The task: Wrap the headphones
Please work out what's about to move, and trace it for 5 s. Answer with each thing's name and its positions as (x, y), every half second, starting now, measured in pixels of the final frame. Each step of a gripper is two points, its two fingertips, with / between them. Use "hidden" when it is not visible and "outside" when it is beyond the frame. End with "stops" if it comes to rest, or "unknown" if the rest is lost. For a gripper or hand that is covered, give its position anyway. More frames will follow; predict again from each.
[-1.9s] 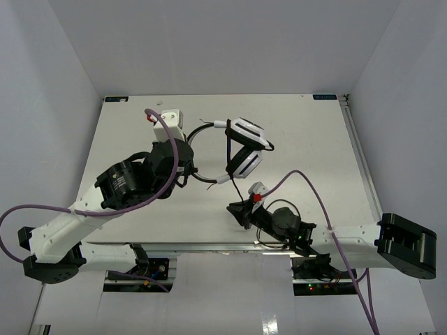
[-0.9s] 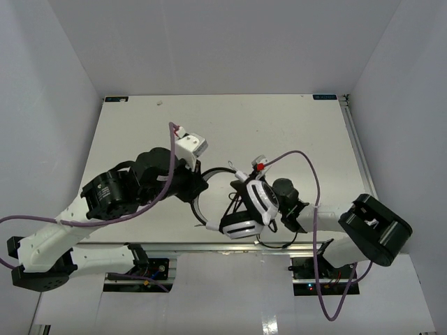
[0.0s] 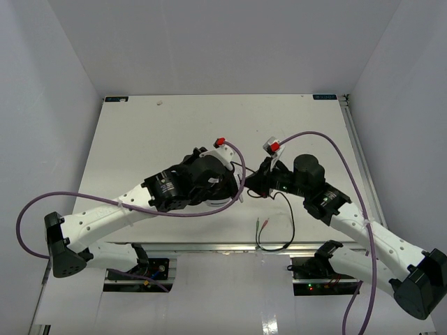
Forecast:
black and white wired headphones: (218, 186) (218, 175) (223, 159) (222, 153) (216, 142) (205, 132) (200, 131) (219, 178) (229, 208) (227, 203) (229, 192)
robot's left gripper: (189, 158)/(189, 158) (187, 153)/(187, 153) (186, 147)/(186, 147) (182, 148)/(182, 148) (172, 142)/(172, 142) (163, 137)/(163, 137) (160, 136)/(160, 136) (184, 156)/(185, 156) (195, 184)/(195, 184) (192, 183)/(192, 183) (194, 170)/(194, 170)
robot's right gripper: (240, 182)/(240, 182) (227, 205)/(227, 202) (219, 210)/(220, 206) (220, 208)/(223, 202) (223, 212)/(226, 207) (223, 213)/(223, 212) (219, 222)/(219, 222) (218, 210)/(218, 210) (244, 167)/(244, 167) (258, 159)/(258, 159) (259, 170)/(259, 170)

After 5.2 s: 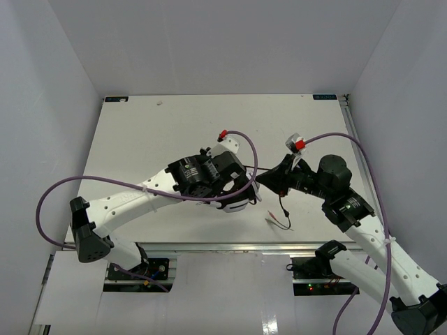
black and white wired headphones: (231, 188) (237, 173) (235, 168) (232, 164) (232, 163) (237, 161) (238, 162) (235, 168) (235, 204) (228, 221) (216, 213)
robot's left gripper: (197, 168)/(197, 168) (205, 161)/(205, 161) (197, 153)/(197, 153) (191, 160)/(191, 160) (193, 163)/(194, 163) (200, 161)/(201, 161) (202, 162)/(202, 162) (199, 164)/(199, 164) (207, 183)/(207, 183) (206, 189)/(206, 189) (195, 180)/(195, 180)
robot's right gripper: (255, 178)/(255, 177) (234, 201)/(234, 201) (227, 211)/(227, 210) (222, 207)/(222, 206) (216, 209)/(219, 205) (215, 214)/(220, 207) (220, 218)/(224, 211) (229, 220)/(229, 220) (238, 196)/(238, 196) (238, 189)/(238, 189) (244, 198)/(244, 198)

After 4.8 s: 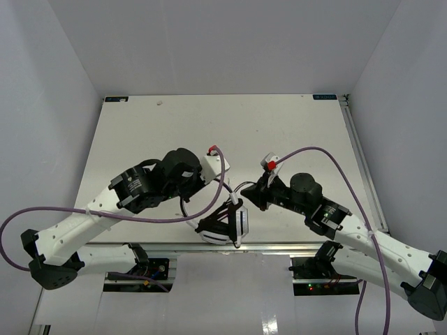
black and white wired headphones: (217, 215) (215, 210) (214, 202) (221, 191) (236, 182) (232, 175) (226, 170) stops
robot's left gripper: (199, 182)/(199, 182) (197, 175)/(197, 175) (196, 169)/(196, 169) (195, 160)/(195, 160) (208, 168)/(209, 168) (207, 175)/(207, 175) (200, 174)/(206, 172) (196, 166)/(207, 163) (194, 165)/(205, 162) (193, 161)/(204, 158) (207, 142)/(216, 140)
robot's right gripper: (241, 191)/(241, 191) (242, 206)/(242, 205) (235, 208)/(236, 208) (226, 198)/(226, 198) (229, 179)/(229, 179) (229, 166)/(230, 165) (218, 156)/(220, 155) (217, 155)/(220, 154) (216, 155)/(221, 154) (217, 159)/(222, 157) (221, 165)/(226, 163)

